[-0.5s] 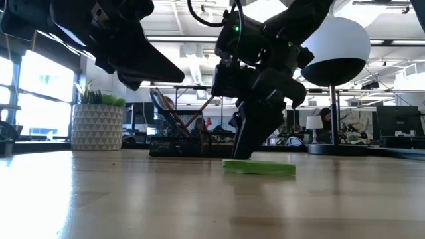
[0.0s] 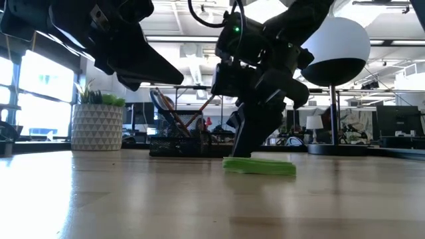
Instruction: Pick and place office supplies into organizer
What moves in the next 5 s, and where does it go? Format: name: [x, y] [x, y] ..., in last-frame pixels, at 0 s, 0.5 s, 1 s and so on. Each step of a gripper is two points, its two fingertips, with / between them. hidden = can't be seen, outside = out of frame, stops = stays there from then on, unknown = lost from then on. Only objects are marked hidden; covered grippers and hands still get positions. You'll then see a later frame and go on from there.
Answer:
green sticky note pad: [259, 166] [248, 153] [237, 139] [226, 126] [226, 138] [226, 151] stops
robot's left gripper: [182, 78]/[182, 78] [182, 78]/[182, 78] [182, 78]/[182, 78] [185, 71]/[185, 71] [185, 73]/[185, 72] [185, 73]/[185, 73] [184, 51]/[184, 51] outside [150, 4]/[150, 4] [105, 16]/[105, 16] [97, 22]/[97, 22]
robot's right gripper: [242, 167]/[241, 167] [232, 115]/[232, 115] [225, 90]/[225, 90] [222, 109]/[222, 109] [218, 126]/[217, 125] [219, 125]/[218, 123] [238, 90]/[238, 92] [278, 74]/[278, 75] [308, 74]/[308, 74] [326, 64]/[326, 64] [330, 63]/[330, 63]

